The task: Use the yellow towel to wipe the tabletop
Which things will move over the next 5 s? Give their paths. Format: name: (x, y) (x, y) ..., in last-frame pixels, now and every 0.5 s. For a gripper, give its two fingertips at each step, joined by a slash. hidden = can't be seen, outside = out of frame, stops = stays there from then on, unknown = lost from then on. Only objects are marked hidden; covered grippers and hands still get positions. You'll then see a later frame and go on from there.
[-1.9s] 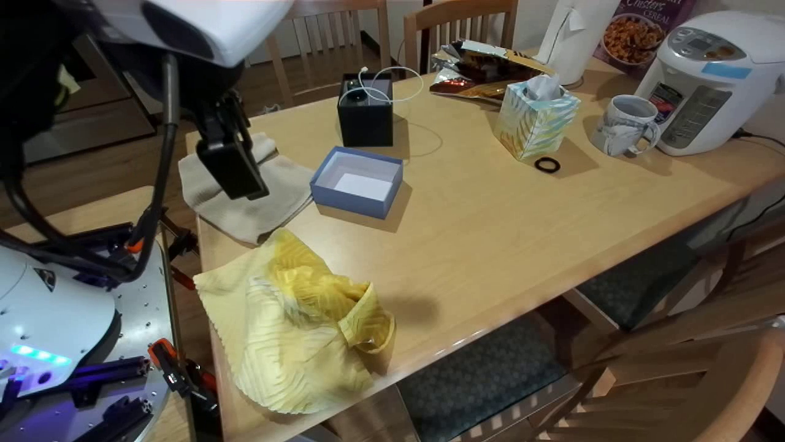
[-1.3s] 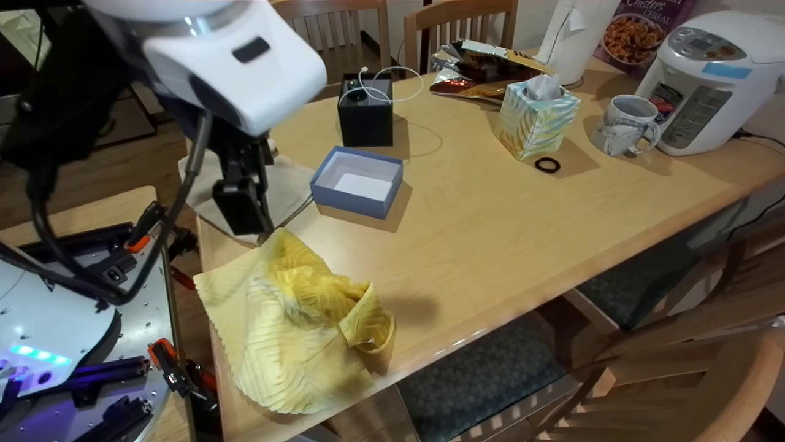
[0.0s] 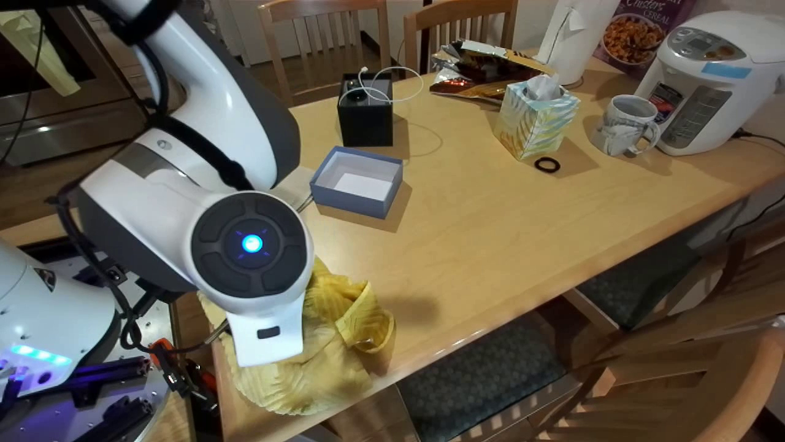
yellow towel: (298, 328) (312, 318) (326, 308) (325, 281) (329, 265) (345, 319) (363, 380) (333, 310) (309, 265) (296, 261) (298, 275)
blue open box: (357, 182) (357, 182) (357, 182) (358, 182) (361, 182) (361, 182) (361, 182) (361, 182) (362, 182) (363, 183) (376, 185)
gripper: (249, 317)/(286, 273) (275, 313)/(311, 274) (298, 285)/(316, 265) (300, 242)/(307, 234) (310, 236)/(316, 228) (341, 269)/(347, 261) (355, 346)/(364, 336) (319, 271)/(327, 263) (268, 217)/(275, 210) (252, 234)/(260, 227) (268, 248)/(276, 241)

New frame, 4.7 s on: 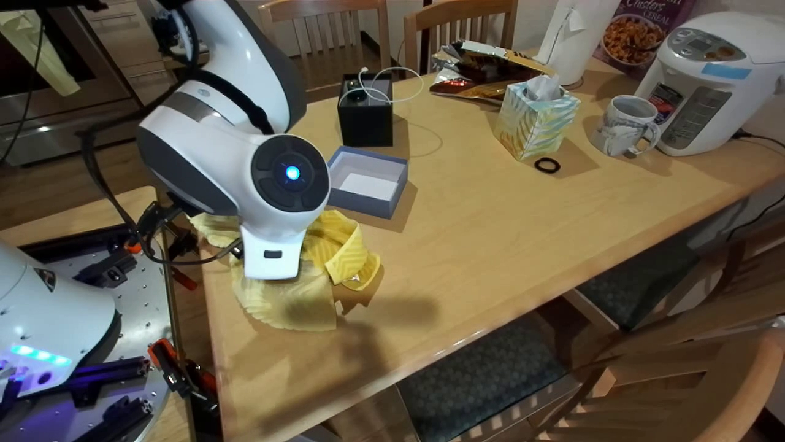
yellow towel: (291, 259) (305, 291) (306, 303) (294, 271) (285, 261) (280, 277) (275, 293) (269, 296) (269, 293) (287, 290) (318, 295)
blue open box: (364, 183) (385, 186) stops
beige cloth: (245, 188) (264, 197) (270, 201) (262, 186) (259, 183) (261, 192) (263, 201) (264, 205) (264, 206) (264, 208) (262, 215)
gripper: (258, 238)/(265, 231) (272, 257)/(280, 251) (273, 266)/(282, 259) (259, 237)/(267, 231) (250, 222)/(258, 215) (245, 244)/(254, 237) (251, 264)/(261, 259) (231, 240)/(243, 235) (231, 240)/(243, 235) (254, 237)/(266, 232) (287, 243)/(297, 237)

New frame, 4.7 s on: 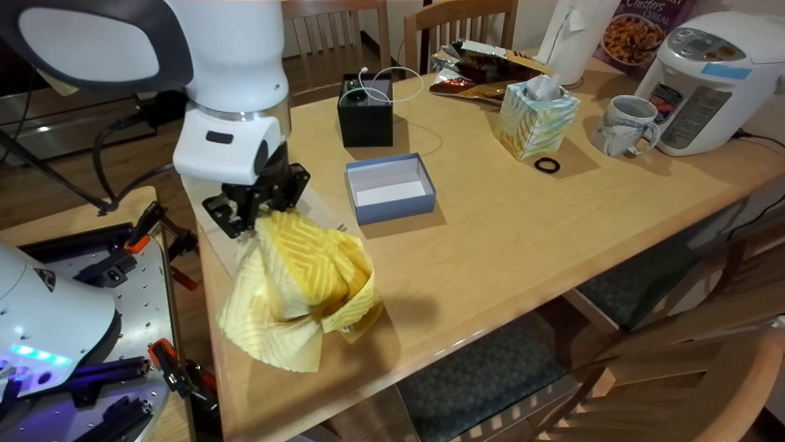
yellow towel: (298, 289) (328, 299) (342, 305) (344, 344) (340, 362) (335, 293) (330, 209) (331, 209) (333, 210) (326, 227) (309, 261)
blue open box: (390, 188) (390, 188) (390, 188) (390, 188) (390, 188) (392, 177) (395, 164) stops
beige cloth: (264, 210) (261, 217) (262, 221) (267, 240) (271, 247) (264, 215) (254, 175) stops
gripper: (264, 236)/(275, 230) (295, 249)/(304, 243) (310, 260)/(319, 254) (313, 288)/(324, 283) (309, 309)/(320, 305) (314, 235)/(323, 230) (300, 176)/(307, 170) (299, 178)/(305, 172) (301, 177)/(307, 171) (305, 179)/(313, 172) (290, 202)/(300, 197)

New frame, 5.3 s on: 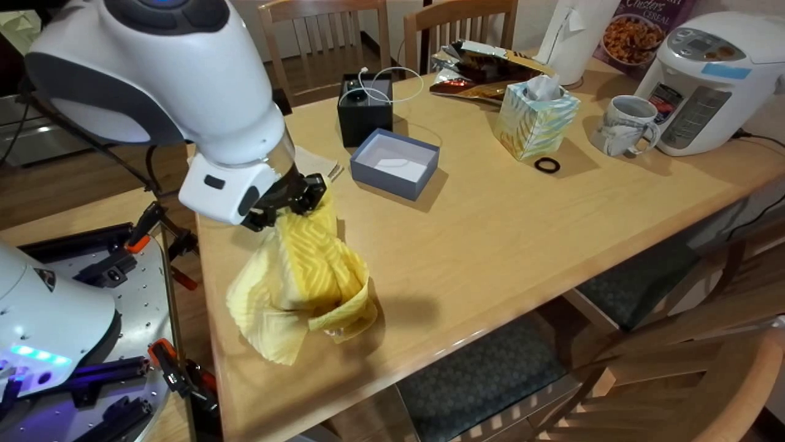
yellow towel: (300, 279) (297, 297) (295, 318) (280, 348) (260, 375) (278, 362) (322, 273) (341, 240) (344, 258) (345, 286) (344, 326)
gripper: (289, 226)/(300, 222) (275, 251)/(286, 249) (283, 266)/(293, 265) (285, 289)/(295, 291) (280, 319)/(291, 323) (289, 326)/(299, 331) (332, 223)/(341, 224) (325, 192)/(333, 190) (312, 214)/(320, 211) (318, 237)/(327, 236) (320, 271)/(330, 272)

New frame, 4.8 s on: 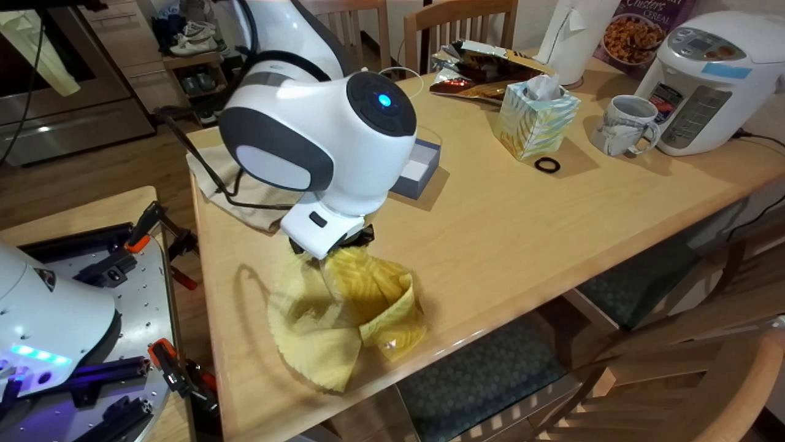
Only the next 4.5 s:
yellow towel: (345, 309) (343, 346) (358, 325) (356, 294) (350, 289) stops
gripper: (319, 256)/(329, 255) (324, 286)/(334, 287) (346, 268)/(358, 267) (339, 240)/(371, 226) (316, 245)/(357, 223) (303, 249)/(350, 229) (283, 191)/(329, 164) (276, 165)/(318, 134) (278, 183)/(322, 153) (267, 221)/(310, 190)

